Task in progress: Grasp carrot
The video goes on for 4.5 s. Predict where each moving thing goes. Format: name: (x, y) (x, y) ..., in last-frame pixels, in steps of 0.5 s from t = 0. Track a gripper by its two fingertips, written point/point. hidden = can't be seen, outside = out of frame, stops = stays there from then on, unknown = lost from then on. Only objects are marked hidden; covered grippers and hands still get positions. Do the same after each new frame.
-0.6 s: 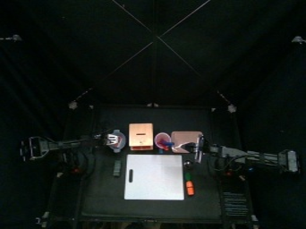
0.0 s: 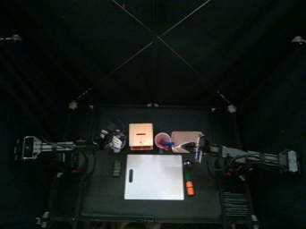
robot's left gripper: (121, 134)/(129, 139) (132, 147)/(134, 157) (135, 154)/(133, 165) (135, 153)/(133, 164) (135, 153)/(134, 164) (135, 152)/(134, 163) stops
robot's right gripper: (182, 147)/(182, 147) (182, 147)/(182, 147) (181, 149)/(181, 149) (181, 149)/(181, 149) (182, 158)/(182, 158) (189, 172)/(194, 168) (191, 176)/(198, 173) (188, 183)/(197, 180) (185, 184)/(194, 181) (185, 185)/(194, 183)

